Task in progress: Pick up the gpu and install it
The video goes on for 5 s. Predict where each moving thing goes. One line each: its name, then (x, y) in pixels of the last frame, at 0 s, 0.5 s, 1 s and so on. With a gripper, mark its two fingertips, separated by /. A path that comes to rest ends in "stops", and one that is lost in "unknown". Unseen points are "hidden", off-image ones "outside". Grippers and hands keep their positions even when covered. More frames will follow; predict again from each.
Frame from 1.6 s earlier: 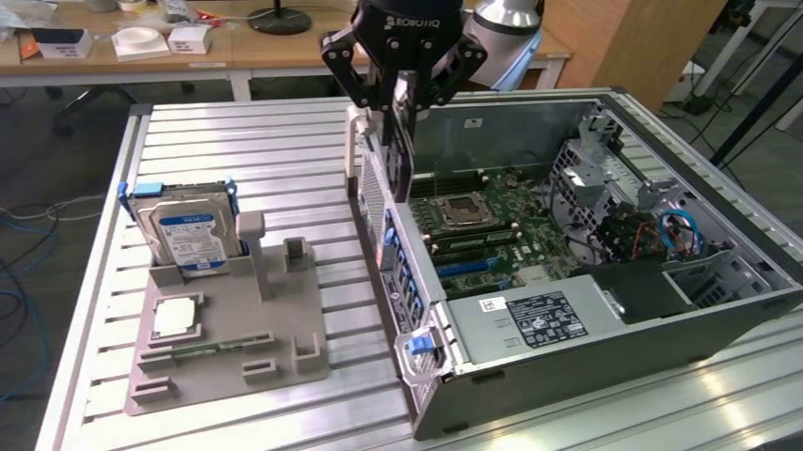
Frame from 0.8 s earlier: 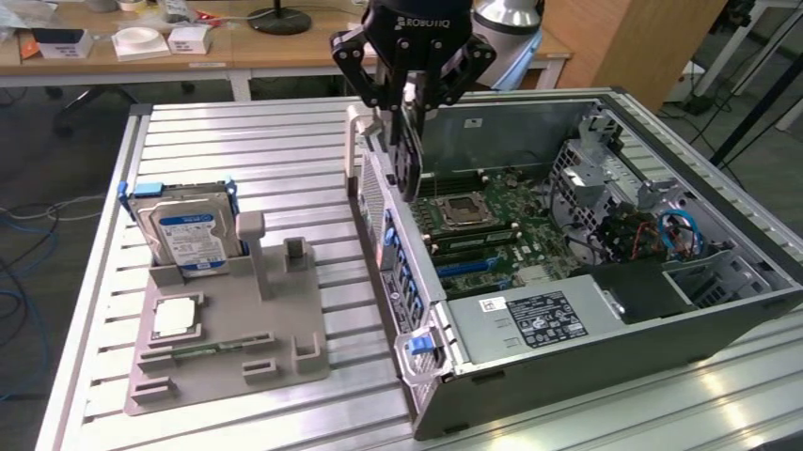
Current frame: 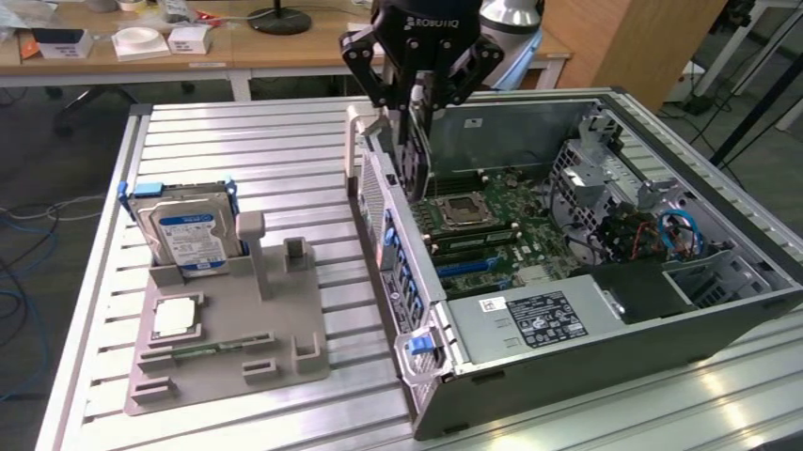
graphics card: (415, 142) (419, 141) (424, 141) (428, 140) (433, 139) (439, 139) (444, 139) (449, 138) (454, 138) (459, 137) (464, 137)
gripper: (417, 139)/(401, 139) (422, 138)/(405, 139) (425, 138)/(409, 139) (430, 138)/(414, 138) (436, 137)/(420, 138) (442, 137)/(425, 137) (447, 136)/(431, 137) (453, 136)/(437, 137) (458, 136)/(442, 136) (464, 135)/(448, 136) (469, 135)/(453, 135)

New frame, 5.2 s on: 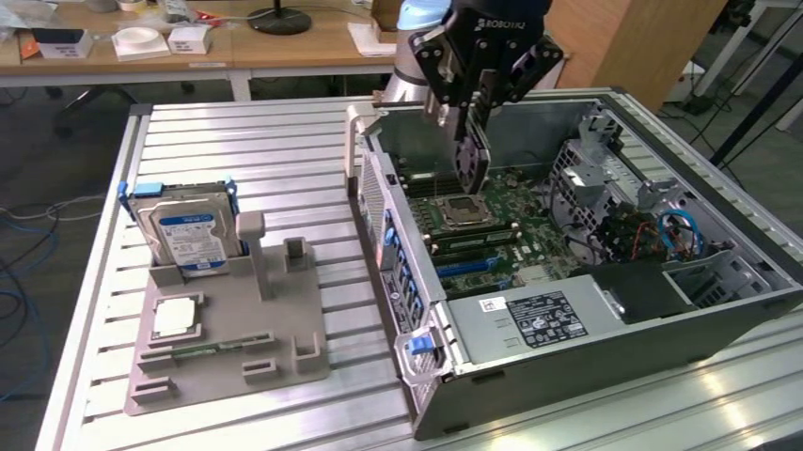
graphics card: (467, 137) (471, 137) (476, 136) (482, 135) (487, 135) (492, 135) (497, 134) (502, 134) (507, 133) (511, 133) (515, 133)
gripper: (471, 135)/(456, 135) (476, 134)/(461, 135) (482, 134)/(466, 134) (487, 133)/(472, 134) (492, 133)/(477, 134) (498, 133)/(483, 133) (503, 132)/(488, 133) (508, 132)/(494, 132) (514, 131)/(499, 132) (519, 131)/(504, 132) (523, 131)/(508, 131)

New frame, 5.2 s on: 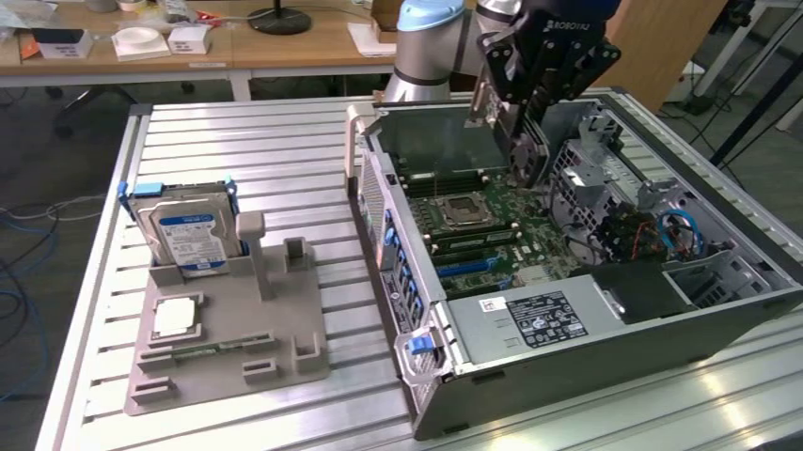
graphics card: (517, 133) (521, 132) (526, 132) (530, 131) (534, 130) (539, 130) (544, 130) (550, 129) (552, 129) stops
gripper: (525, 131)/(511, 131) (530, 130)/(515, 131) (534, 130)/(520, 130) (539, 130)/(525, 130) (545, 129)/(531, 130) (550, 129)/(536, 129) (555, 128)/(541, 129) (561, 128)/(547, 128) (566, 128)/(552, 128) stops

